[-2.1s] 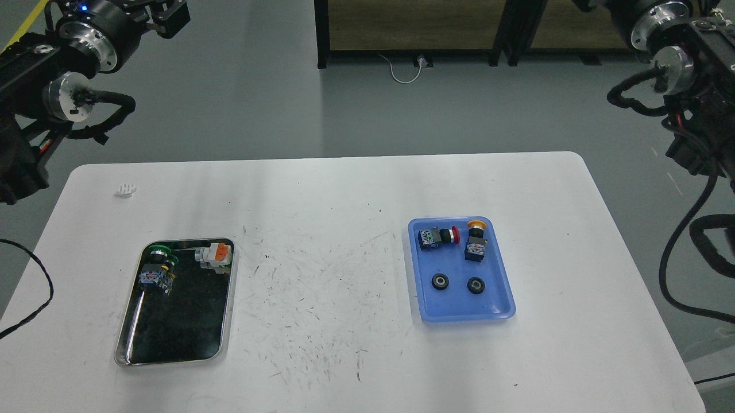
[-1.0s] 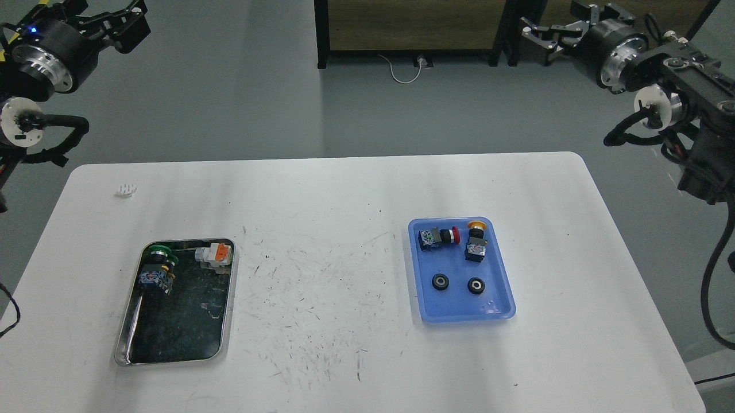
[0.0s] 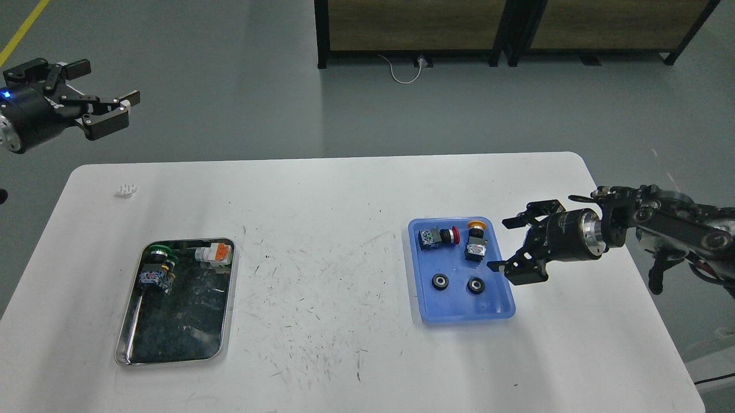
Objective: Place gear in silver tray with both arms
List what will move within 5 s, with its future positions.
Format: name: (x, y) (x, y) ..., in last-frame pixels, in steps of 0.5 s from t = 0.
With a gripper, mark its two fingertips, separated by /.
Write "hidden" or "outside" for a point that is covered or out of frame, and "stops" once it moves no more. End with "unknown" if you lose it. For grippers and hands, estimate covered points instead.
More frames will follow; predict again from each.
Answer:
small black gear: (475, 286) (475, 286) (475, 286) (475, 286) (475, 286) (475, 286) (475, 286) (430, 279) (372, 279) (335, 324) (339, 324)
robot's left gripper: (118, 62)/(118, 108) (111, 61)/(111, 108) (108, 59)/(109, 105) (106, 57)/(107, 104) (105, 57)/(106, 104) (97, 57)/(98, 104) (91, 56)/(91, 103) (79, 54)/(81, 101) (73, 51)/(75, 99) stops
robot's right gripper: (486, 212)/(512, 240) (475, 255)/(507, 277) (470, 255)/(502, 276) (463, 257)/(491, 275) (463, 261)/(484, 274) (465, 260)/(479, 269) (467, 264)/(476, 270) (449, 229)/(458, 236) (354, 266)/(364, 270) (317, 306)/(330, 308) (314, 290)/(343, 296)

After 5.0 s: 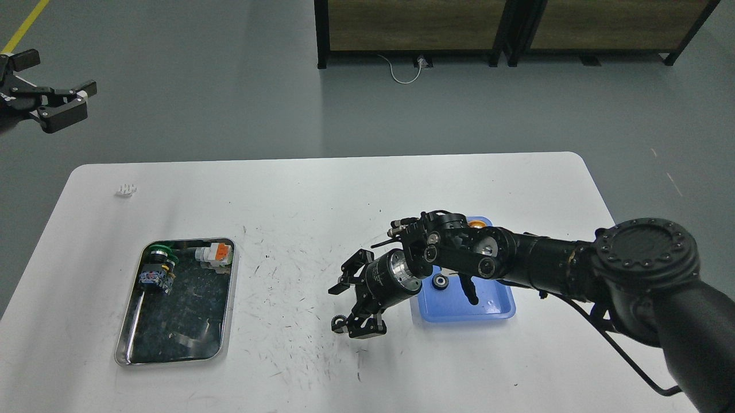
small black gear: (339, 324) (339, 324) (339, 324) (339, 324) (339, 324) (339, 324) (339, 324) (339, 324) (339, 324) (338, 313) (305, 284)
robot's left gripper: (71, 53)/(73, 101) (87, 46)/(92, 94) (249, 128)/(241, 166) (342, 246)/(326, 276) (355, 283)/(336, 308) (373, 304)/(353, 327) (361, 312)/(344, 333) (349, 311)/(334, 329) (349, 315)/(339, 326) (350, 325)/(346, 329) (326, 264)/(323, 270)
robot's right gripper: (314, 289)/(343, 295) (351, 154)/(375, 177) (513, 2)/(521, 43) outside/(579, 22) outside/(576, 26) outside/(570, 28) outside/(566, 30) outside/(563, 31) stops

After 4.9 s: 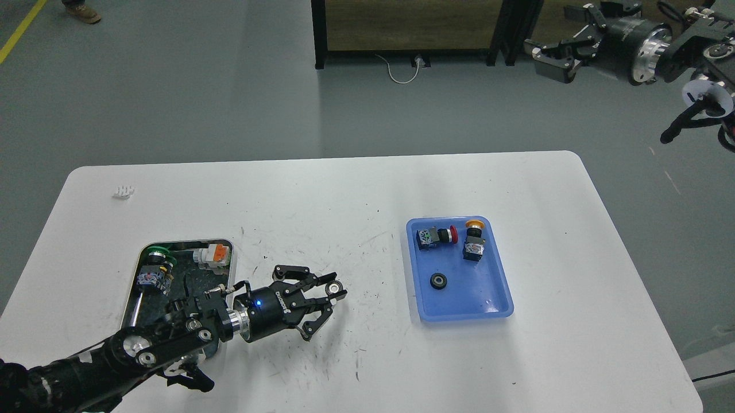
small black gear: (334, 288) (235, 275) (188, 300) (173, 323) stops
robot's left gripper: (347, 293)/(343, 298) (244, 256)/(241, 263) (197, 301)/(192, 309) (182, 309)/(170, 331) (142, 228)/(134, 264) (68, 119)/(74, 162) (64, 109)/(69, 153) (54, 105)/(59, 150) (44, 100)/(50, 146) (38, 96)/(45, 142) (34, 94)/(41, 140)
robot's right gripper: outside/(562, 31) outside/(550, 40) (505, 12)/(515, 53) (491, 18)/(503, 58) (430, 79)/(450, 111) (400, 182)/(428, 202) (419, 242)/(449, 259) (418, 251)/(448, 267) (418, 255)/(445, 269) (422, 257)/(444, 268) (426, 260)/(440, 267)

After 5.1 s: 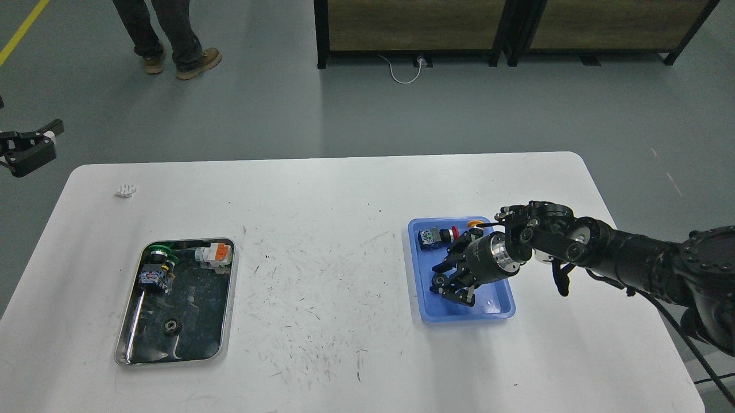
small black gear: (440, 281) (416, 284) (383, 287) (351, 290) (345, 304) stops
robot's left gripper: (33, 94)/(40, 140) (30, 93)/(37, 139) (31, 91)/(37, 137) (29, 89)/(36, 136) (30, 89)/(38, 136) (111, 100)/(116, 144) (259, 156)/(253, 192) (335, 232)/(320, 260) (358, 274)/(340, 299) (365, 290)/(345, 315) (354, 289)/(336, 310)
robot's right gripper: (426, 260)/(440, 267) (424, 240)/(433, 246) (338, 249)/(348, 253) (329, 271)/(351, 275) (317, 234)/(349, 244) (390, 82)/(413, 112) outside/(518, 21) outside/(537, 17) outside/(539, 20) stops

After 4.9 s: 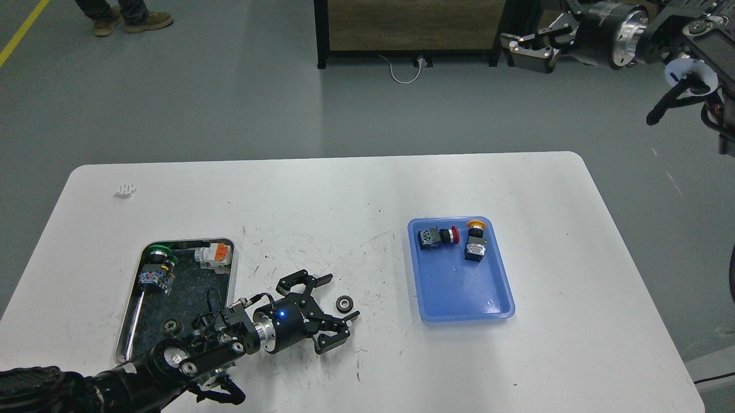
small black gear: (345, 304) (345, 304) (346, 306) (347, 307) (347, 310) (348, 312) (332, 284) (236, 264) (201, 284) (198, 300) (198, 305)
robot's left gripper: (353, 287)/(336, 309) (357, 296)/(345, 309) (360, 300)/(352, 310) (360, 300)/(353, 310) (361, 302)/(353, 313) (358, 307)/(352, 314) (343, 278)/(337, 286) (244, 257)/(239, 267) (213, 276)/(207, 288) (200, 273)/(190, 298) (154, 167)/(153, 207)
robot's right gripper: outside/(537, 23) outside/(538, 23) outside/(537, 24) outside/(536, 23) outside/(536, 21) outside/(535, 20) outside/(537, 24) outside/(525, 31) outside/(505, 35) outside/(505, 31) outside/(542, 9)

